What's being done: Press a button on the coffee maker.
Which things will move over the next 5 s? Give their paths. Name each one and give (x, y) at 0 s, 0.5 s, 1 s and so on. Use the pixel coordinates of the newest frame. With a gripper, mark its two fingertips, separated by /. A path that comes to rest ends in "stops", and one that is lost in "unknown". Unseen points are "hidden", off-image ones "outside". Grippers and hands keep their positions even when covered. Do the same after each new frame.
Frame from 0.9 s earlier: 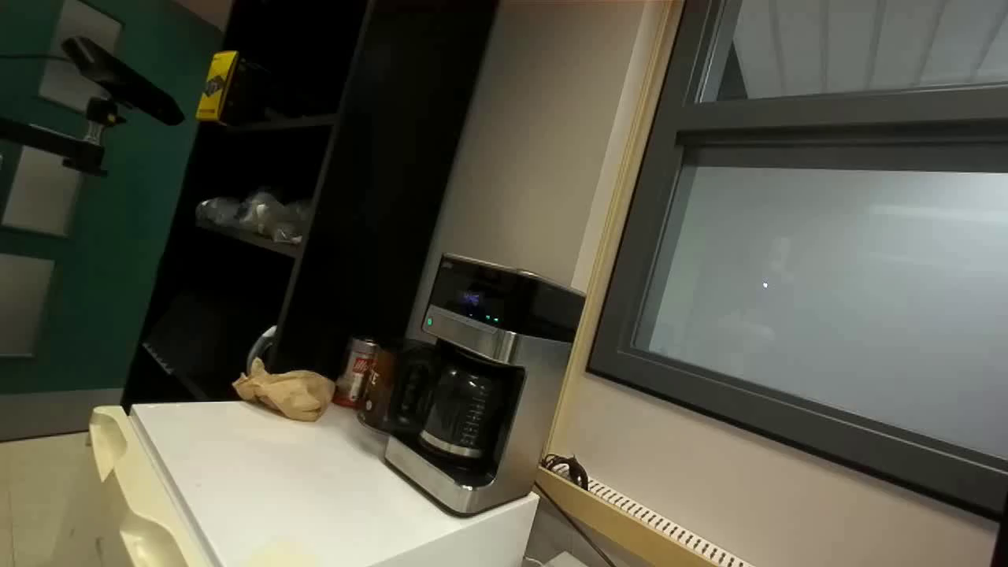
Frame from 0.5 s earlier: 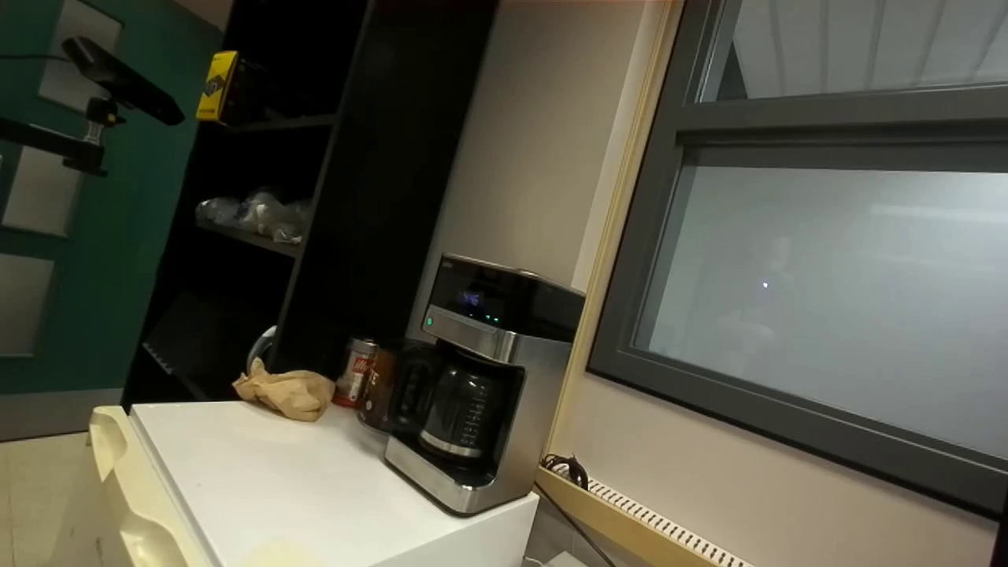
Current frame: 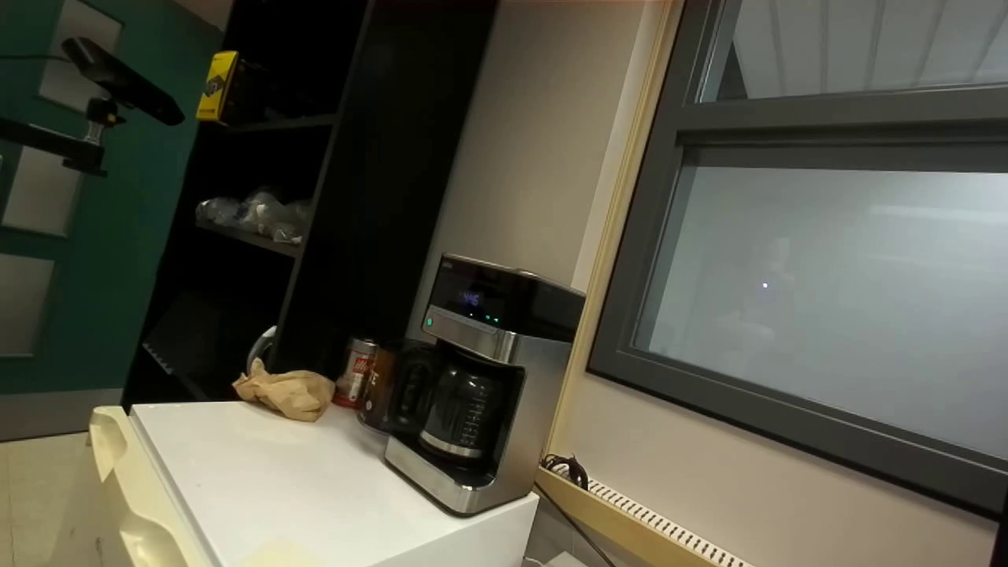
gripper: outside outside outside (265, 42)/(194, 72) (334, 133)/(256, 144) (375, 178)/(295, 183) (419, 207)/(338, 212) (444, 234)/(367, 239) (443, 264)/(404, 267) (445, 280)/(444, 280) (461, 291)/(460, 291)

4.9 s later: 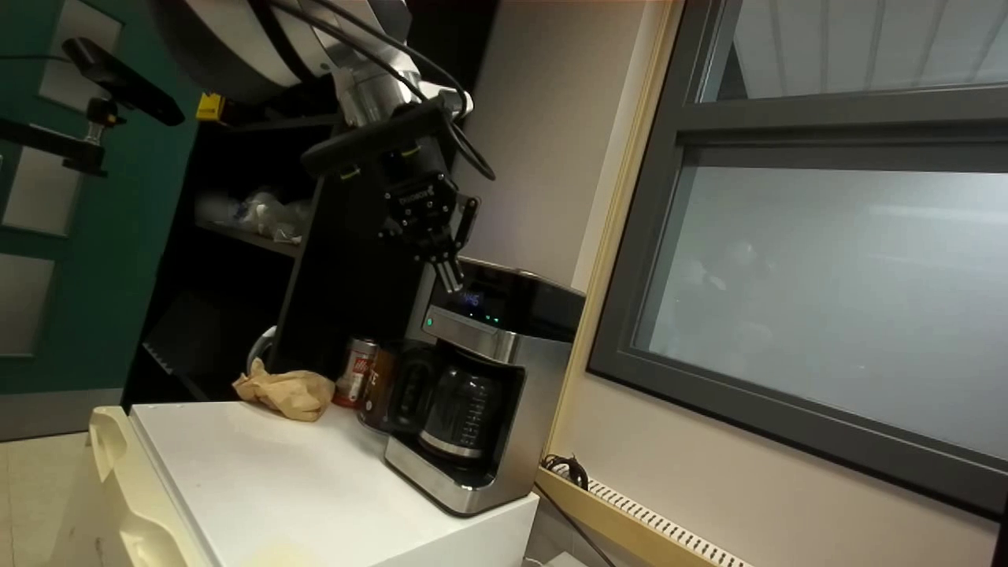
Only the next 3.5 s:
gripper: (457, 289)/(456, 289) (469, 300)/(469, 300) (476, 317)/(475, 317) (481, 326)/(480, 326) (482, 331)/(481, 331) (482, 328)/(481, 328) (477, 314)/(476, 314) (455, 305)/(454, 305)

